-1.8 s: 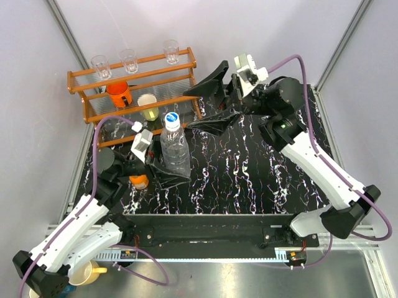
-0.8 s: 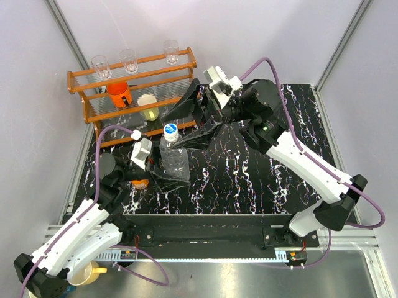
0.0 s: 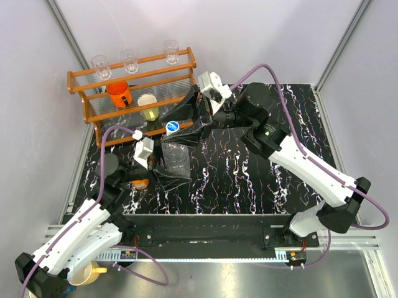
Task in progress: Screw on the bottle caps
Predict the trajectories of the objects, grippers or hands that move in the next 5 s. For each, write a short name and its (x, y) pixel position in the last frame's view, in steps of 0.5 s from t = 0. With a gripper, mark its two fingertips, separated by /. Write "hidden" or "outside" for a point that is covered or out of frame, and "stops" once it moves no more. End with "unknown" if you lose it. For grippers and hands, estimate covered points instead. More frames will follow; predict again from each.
clear plastic bottle: (175, 155) (174, 156) (174, 156) (174, 157) (174, 157) (174, 162) (174, 169) (173, 173) (172, 175) (171, 168) (169, 146)
white and blue bottle cap: (172, 127) (171, 128) (169, 130) (170, 131) (170, 131) (171, 136) (171, 143) (171, 148) (170, 153) (169, 146) (165, 121)
robot's left gripper: (191, 163)/(192, 177) (191, 164)/(191, 178) (191, 165)/(191, 180) (190, 165)/(191, 180) (190, 165)/(191, 180) (190, 167)/(190, 181) (190, 181)/(186, 197) (190, 183)/(186, 198) (191, 183)/(186, 198) (189, 180)/(185, 196) (185, 154)/(190, 165)
robot's right gripper: (162, 139)/(159, 120) (164, 139)/(162, 120) (162, 134)/(160, 124) (165, 144)/(161, 124) (164, 140)/(162, 126) (165, 139)/(163, 129) (169, 155)/(162, 147) (174, 158)/(165, 151) (176, 158)/(164, 150) (187, 141)/(171, 115) (169, 131)/(177, 103)

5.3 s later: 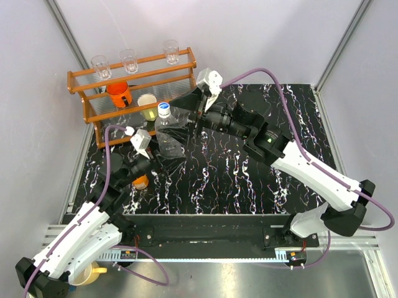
clear plastic bottle: (169, 135) (167, 135) (165, 135) (168, 141) (174, 154) (177, 160) (176, 159) (175, 159) (175, 158) stops
white and blue bottle cap: (164, 108) (162, 108) (160, 107) (165, 115) (177, 128) (183, 133) (177, 131) (175, 130) stops
robot's left gripper: (179, 147)/(186, 156) (176, 145)/(184, 154) (176, 145)/(184, 154) (183, 155)/(188, 168) (187, 168)/(189, 182) (188, 168)/(189, 182) (187, 168)/(189, 182) (187, 167)/(189, 181) (186, 165)/(189, 179) stops
robot's right gripper: (158, 127)/(169, 103) (151, 115)/(159, 101) (151, 109)/(155, 102) (158, 126)/(158, 117) (177, 142)/(172, 134) (176, 142)/(172, 134) (171, 136)/(166, 129) (169, 137)/(165, 130) (169, 138)/(165, 131) (168, 139)/(165, 131) (166, 135)/(165, 126)

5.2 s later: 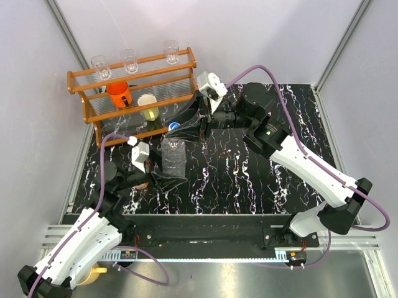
clear plastic bottle: (173, 155) (171, 149) (163, 142) (159, 141) (163, 155) (170, 168) (176, 170) (176, 169) (174, 162) (168, 144) (165, 143)
white and blue bottle cap: (174, 127) (169, 123) (157, 117) (151, 117) (152, 133) (163, 145) (172, 146) (172, 145) (170, 138) (165, 120) hidden
robot's left gripper: (185, 164)/(187, 176) (181, 156)/(186, 167) (173, 147)/(181, 157) (169, 143)/(179, 152) (182, 158)/(185, 173) (190, 175)/(188, 191) (193, 177)/(191, 192) (193, 177)/(191, 192) (190, 167)/(192, 181) (176, 152)/(184, 161) (171, 149)/(180, 158)
robot's right gripper: (165, 134)/(165, 124) (160, 127)/(162, 119) (146, 118)/(152, 112) (148, 138)/(168, 118) (184, 150)/(191, 118) (170, 165)/(160, 137) (174, 166)/(160, 144) (170, 155)/(164, 146) (165, 142)/(162, 135) (159, 123)/(164, 116) (152, 126)/(168, 113)

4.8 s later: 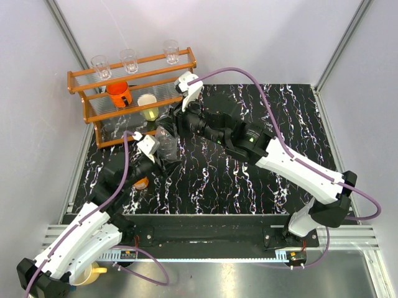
clear plastic bottle: (166, 142) (164, 146) (167, 164) (171, 165) (173, 164) (172, 164) (171, 165) stops
white and blue bottle cap: hidden (159, 123) (211, 152) (244, 151) hidden hidden hidden hidden hidden hidden hidden
robot's left gripper: (172, 150)/(181, 159) (178, 153)/(184, 165) (187, 174)/(186, 188) (185, 171)/(187, 185) (181, 170)/(185, 183) stops
robot's right gripper: (159, 120)/(165, 115) (155, 129)/(173, 110) (177, 162)/(171, 131) (221, 127)/(230, 126) (250, 140)/(255, 142) (259, 135)/(272, 143) (272, 140)/(285, 149) (284, 138)/(293, 147) (290, 140)/(294, 144) (278, 138)/(282, 141) (234, 145)/(239, 145)

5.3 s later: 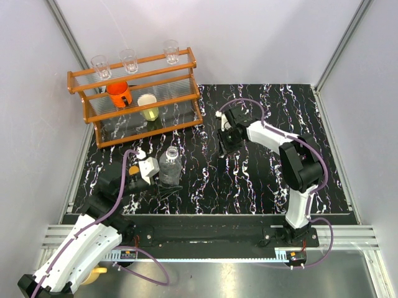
white and blue bottle cap: hidden (221, 159) hidden (223, 156) (226, 152) (230, 147) (232, 140) (235, 132) (241, 124) (249, 117) hidden
robot's right gripper: (221, 155)/(226, 153) (214, 163)/(229, 156) (217, 165)/(233, 158) (221, 174)/(238, 169) (219, 159)/(230, 156) (223, 154)/(233, 152) (227, 154)/(231, 153) (227, 156)/(228, 156) (219, 158)/(219, 158) (220, 155)/(222, 154) (240, 92)/(259, 100)

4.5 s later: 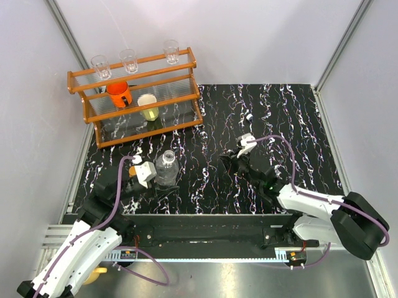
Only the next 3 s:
white and blue bottle cap: (249, 117) hidden hidden hidden hidden hidden (310, 125)
robot's right gripper: (220, 155)/(221, 155) (240, 93)/(258, 100) (269, 109)/(287, 115) (288, 103)/(307, 108) (289, 108)/(307, 114) (304, 108)/(318, 115) (306, 117)/(314, 122)

